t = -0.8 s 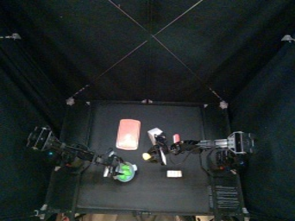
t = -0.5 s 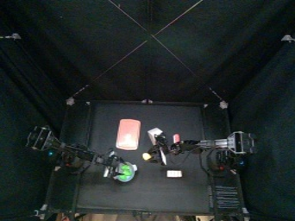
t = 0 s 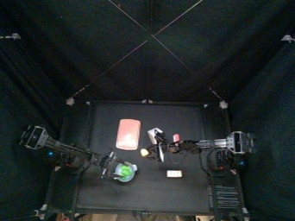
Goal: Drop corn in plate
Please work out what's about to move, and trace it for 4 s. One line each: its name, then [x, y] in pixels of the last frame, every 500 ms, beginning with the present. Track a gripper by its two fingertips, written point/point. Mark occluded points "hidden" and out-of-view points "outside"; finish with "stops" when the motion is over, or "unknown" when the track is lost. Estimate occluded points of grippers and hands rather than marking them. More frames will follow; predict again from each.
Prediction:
yellow toy corn: [145, 152] [135, 142] [129, 136] [129, 136] [129, 137] hidden hidden hidden hidden
robot's left gripper: [126, 167]/[121, 178] [125, 169]/[119, 180] [124, 168]/[119, 179] [124, 167]/[118, 178] [122, 166]/[117, 178] [121, 165]/[116, 177] stops
robot's right gripper: [143, 155]/[144, 149] [131, 141]/[136, 137] [126, 142]/[132, 139] [129, 140]/[137, 138] [128, 139]/[136, 139] [131, 141]/[139, 141] [130, 141]/[138, 141] [131, 140]/[139, 139] [129, 142]/[139, 142]

